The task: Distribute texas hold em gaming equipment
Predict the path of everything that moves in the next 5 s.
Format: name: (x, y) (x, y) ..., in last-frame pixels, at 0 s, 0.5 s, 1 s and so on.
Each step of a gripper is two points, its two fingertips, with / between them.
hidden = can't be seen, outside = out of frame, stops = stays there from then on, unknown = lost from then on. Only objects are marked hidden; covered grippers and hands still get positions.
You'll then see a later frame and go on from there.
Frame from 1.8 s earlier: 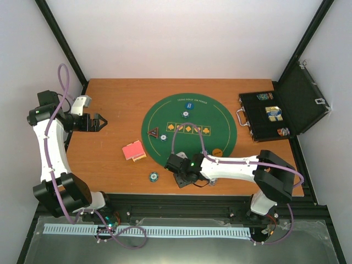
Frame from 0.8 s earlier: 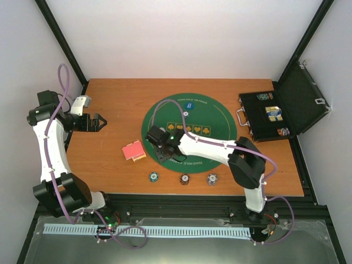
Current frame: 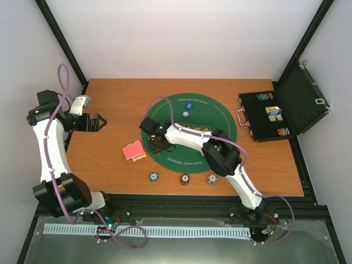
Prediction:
robot's right gripper: (155, 149)/(162, 146) (154, 148)/(161, 145) (153, 147)/(162, 143) (168, 163)/(182, 156) (177, 178)/(192, 172) (176, 181)/(190, 175) (179, 181)/(189, 177) (180, 180)/(188, 176) (179, 149)/(187, 146) (192, 110)/(200, 109) (193, 115)/(200, 115)

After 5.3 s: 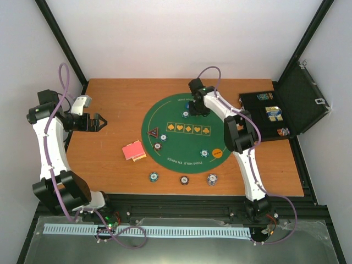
robot's right gripper: (193, 114)/(200, 113) (191, 114)/(202, 113) (192, 113)/(207, 112) (177, 174)/(194, 167) (175, 180)/(190, 175) (178, 183)/(190, 178) (179, 182)/(188, 179) (180, 175)/(188, 172) (202, 148)/(211, 147) (208, 141)/(216, 141) (207, 142)/(214, 142)

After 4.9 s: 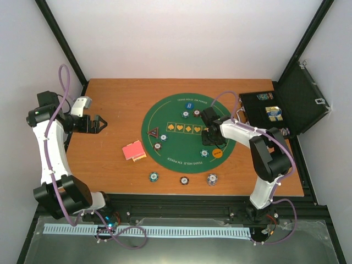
robot's right gripper: (207, 142)/(215, 142) (207, 145)/(215, 144) (206, 144)/(217, 144) (206, 142)/(223, 141) (205, 168)/(221, 167) (204, 175)/(219, 174) (207, 176)/(217, 175) (206, 176)/(217, 176) (206, 178)/(217, 177) (208, 178)/(217, 177) (206, 170)/(215, 170)

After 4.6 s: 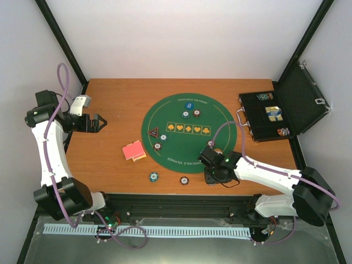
robot's right gripper: (208, 178)/(217, 177) (202, 163)/(211, 163) (169, 141)/(178, 139) (164, 131)/(172, 129) (164, 130)/(172, 128) (164, 131)/(172, 129) (170, 129)/(183, 126) (200, 166)/(216, 163) (205, 176)/(220, 175) (204, 179)/(219, 177) (205, 180)/(218, 179)

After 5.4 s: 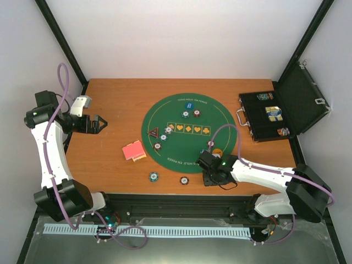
robot's left gripper: (89, 122)/(107, 124) (89, 122)/(107, 124) (89, 122)/(107, 124) (89, 122)/(106, 124) (90, 123)/(107, 124) (90, 124)/(107, 125) (90, 124)/(107, 126) (91, 125)/(107, 126) (90, 125)/(107, 126) (91, 125)/(108, 126) (93, 128)/(109, 130)
robot's right gripper: (206, 180)/(216, 179) (208, 180)/(216, 179) (202, 166)/(211, 165) (201, 125)/(210, 125) (203, 111)/(210, 112) (201, 114)/(208, 115) (204, 113)/(211, 114) (202, 112)/(209, 113) (202, 111)/(217, 112) (198, 156)/(216, 155) (200, 176)/(219, 176)

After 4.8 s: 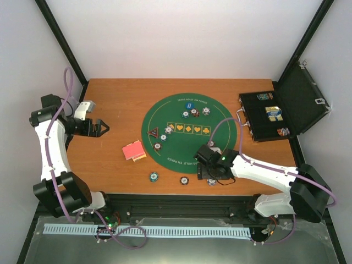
purple and white poker chips: (212, 180) hidden hidden hidden hidden hidden hidden (221, 140) stops
robot's left gripper: (92, 127)/(109, 129) (93, 129)/(110, 132) (93, 129)/(109, 132) (93, 129)/(109, 132) (94, 130)/(110, 133) (95, 131)/(110, 135) (97, 138)/(112, 142) (101, 143)/(114, 150) (117, 144)/(126, 157) (125, 141)/(130, 158) (126, 143)/(130, 159)
robot's right gripper: (201, 173)/(219, 173) (202, 179)/(218, 180) (206, 181)/(217, 181) (206, 180)/(214, 180) (203, 166)/(211, 166) (219, 142)/(228, 144) (218, 138)/(226, 140) (215, 139)/(228, 141) (212, 123)/(229, 126) (196, 128)/(216, 129) (196, 132)/(215, 133)

